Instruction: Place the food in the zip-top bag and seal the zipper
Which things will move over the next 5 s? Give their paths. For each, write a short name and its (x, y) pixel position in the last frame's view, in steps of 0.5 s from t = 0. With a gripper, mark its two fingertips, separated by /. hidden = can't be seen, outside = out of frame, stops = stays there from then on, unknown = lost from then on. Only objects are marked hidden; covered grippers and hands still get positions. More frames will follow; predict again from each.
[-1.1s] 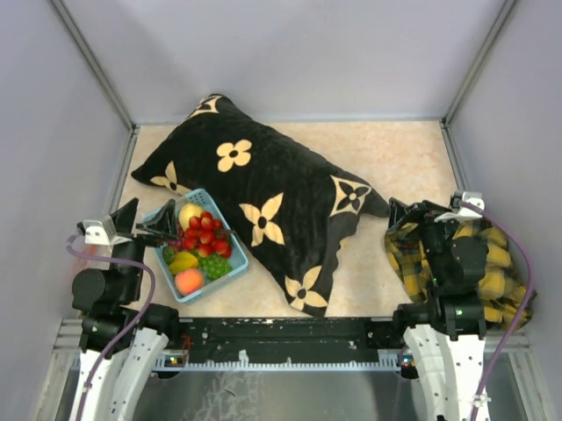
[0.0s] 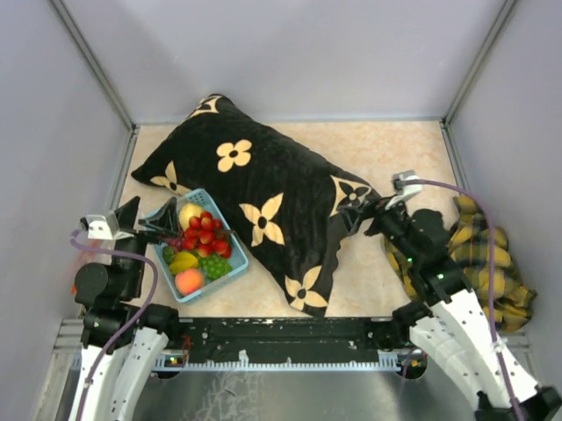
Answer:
black flower-patterned pillow: (260, 195) (260, 187) (260, 179) (261, 171) (261, 164) (261, 156) (262, 148) stops
clear zip-top bag with orange zipper: (98, 268) (98, 268) (98, 268) (98, 268) (98, 268) (98, 268) (98, 268) (102, 264) (108, 258) (114, 252) (124, 236)
robot's left gripper: (139, 196)/(173, 197) (142, 195)/(175, 195) (142, 196)/(175, 195) (141, 196)/(175, 195) (142, 196)/(175, 195) (148, 195)/(180, 192) (147, 204)/(178, 194) (125, 211)/(158, 200) (120, 220)/(144, 213) (127, 221)/(134, 219) (131, 204)/(131, 204)
robot's right gripper: (339, 205)/(364, 199) (288, 230)/(313, 212) (285, 227)/(309, 209) (305, 195)/(329, 183) (318, 158)/(343, 149) (319, 148)/(343, 140) (323, 165)/(352, 158) (319, 201)/(346, 194) (310, 205)/(336, 195) stops

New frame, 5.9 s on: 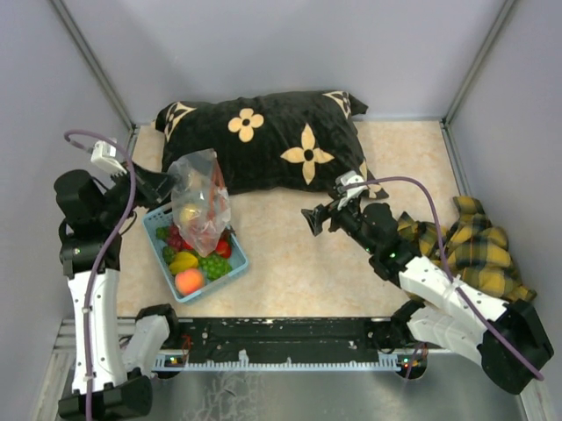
clear zip-top bag with orange zipper: (200, 201) (231, 198) (266, 195) (281, 204) (285, 207) (294, 204) (304, 198) (306, 199) (302, 203) stops
robot's left gripper: (179, 176)/(179, 176) (219, 176)/(219, 176) (252, 174)/(252, 174) (264, 180)/(264, 180) (267, 183)/(267, 183) (263, 181)/(264, 181) (250, 184)/(259, 185) (249, 186)/(264, 187) (272, 211)/(287, 212) (286, 220)/(301, 222) (292, 218)/(292, 218)
robot's right gripper: (303, 209)/(328, 192) (295, 219)/(316, 200) (301, 222)/(320, 201) (305, 225)/(316, 207) (304, 224)/(308, 211) (311, 215)/(311, 215) (326, 198)/(326, 198) (324, 202)/(324, 202) (321, 207)/(321, 207) (313, 209)/(313, 209) (308, 216)/(313, 213)

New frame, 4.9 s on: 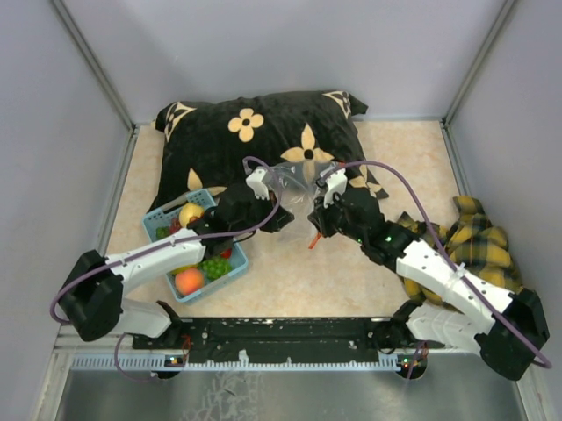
clear zip-top bag with orange zipper: (300, 199) (296, 201) (292, 203) (296, 203) (306, 203) (314, 204) (310, 213) (306, 219) (302, 219) stops
robot's left gripper: (294, 217)/(294, 217) (286, 222)/(286, 222) (284, 222)/(284, 222) (288, 225)/(288, 225) (292, 230)/(293, 230) (274, 219)/(285, 220) (275, 215)/(291, 216) (276, 214)/(294, 213) (268, 216)/(286, 216) (268, 219)/(282, 219) (273, 203)/(293, 201)
robot's right gripper: (309, 216)/(311, 214) (323, 214)/(331, 209) (332, 215)/(340, 210) (329, 210)/(337, 206) (329, 209)/(330, 209) (335, 200)/(335, 200) (320, 208)/(320, 207) (304, 215)/(304, 215) (304, 209)/(304, 209) (313, 205)/(313, 205) (304, 208)/(304, 208)

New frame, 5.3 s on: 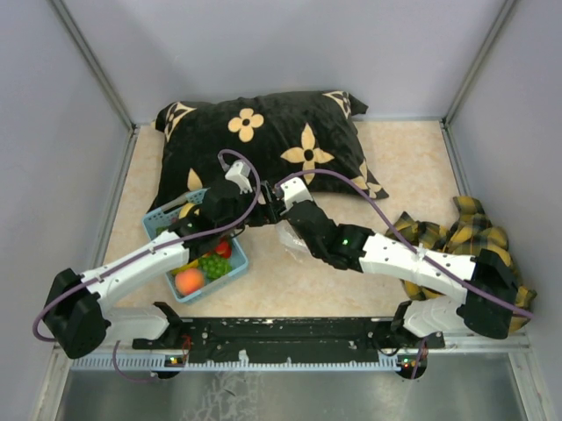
robot's left gripper: (271, 209)/(291, 207) (262, 214)/(282, 211) (265, 213)/(268, 212) (282, 213)/(282, 213) (291, 213)/(291, 213) (284, 222)/(286, 222) (275, 223)/(286, 220) (269, 223)/(277, 222) (264, 225)/(267, 224) (260, 221)/(271, 220) (227, 231)/(247, 226)
robot's right gripper: (300, 210)/(300, 210) (293, 207)/(293, 207) (291, 207)/(291, 207) (304, 196)/(307, 194) (309, 221)/(323, 209) (321, 210)/(321, 210) (308, 209)/(308, 209) (303, 210)/(303, 210) (312, 202)/(313, 202) (309, 208)/(309, 208) (307, 210)/(307, 210)

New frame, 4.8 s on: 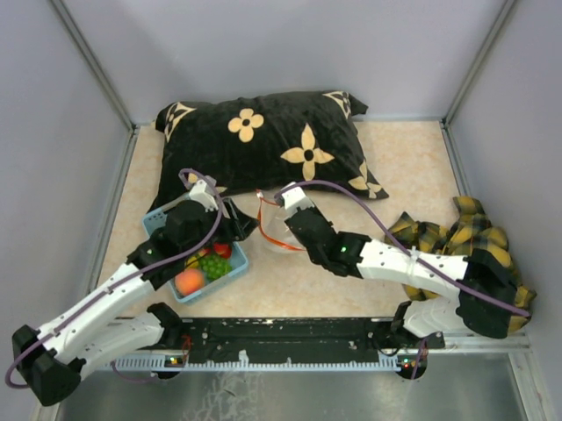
orange peach: (189, 281) (189, 281) (189, 281) (189, 281) (195, 279) (202, 276) (203, 275) (202, 273) (207, 251) (241, 233) (271, 225)
robot's left gripper: (240, 223)/(257, 221) (209, 251)/(235, 243) (185, 265)/(214, 252) (177, 279)/(204, 263) (183, 288)/(210, 274) (190, 284)/(214, 270) (192, 282)/(215, 267) (193, 280)/(215, 266) (199, 255)/(219, 241) (239, 233)/(254, 226) (270, 225)/(285, 221)

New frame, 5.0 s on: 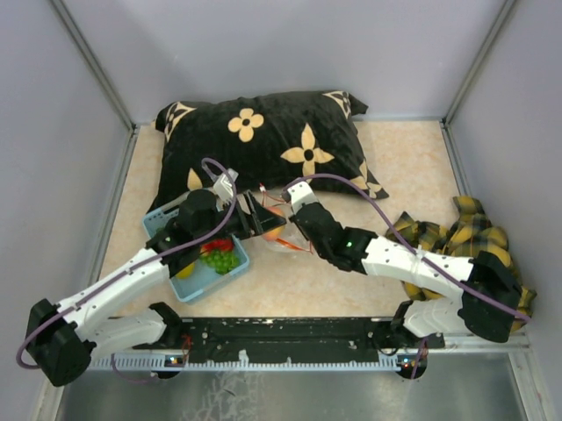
clear zip-top bag with orange zipper: (289, 220) (292, 221) (296, 221) (291, 227) (286, 226) (283, 224) (280, 223) (274, 221) (268, 224) (270, 225) (276, 222)
orange peach: (271, 225) (275, 223) (273, 224) (269, 225) (269, 225) (275, 224) (282, 224) (272, 222) (253, 226) (256, 223) (269, 216)
robot's left gripper: (271, 225)/(285, 221) (271, 222)/(288, 215) (265, 222)/(287, 214) (259, 219)/(281, 211) (250, 206)/(273, 200) (233, 222)/(258, 216) (252, 220)/(253, 219) (255, 211)/(255, 211) (259, 206)/(259, 206) (260, 206)/(260, 206) (252, 208)/(252, 208)
robot's right gripper: (307, 212)/(307, 212) (303, 215)/(303, 215) (295, 216)/(296, 216) (285, 226)/(285, 226) (282, 222)/(282, 222) (281, 220)/(281, 220) (284, 225)/(287, 224) (288, 218)/(302, 209) (279, 214)/(301, 200) (291, 222)/(305, 213) (309, 202)/(309, 202)

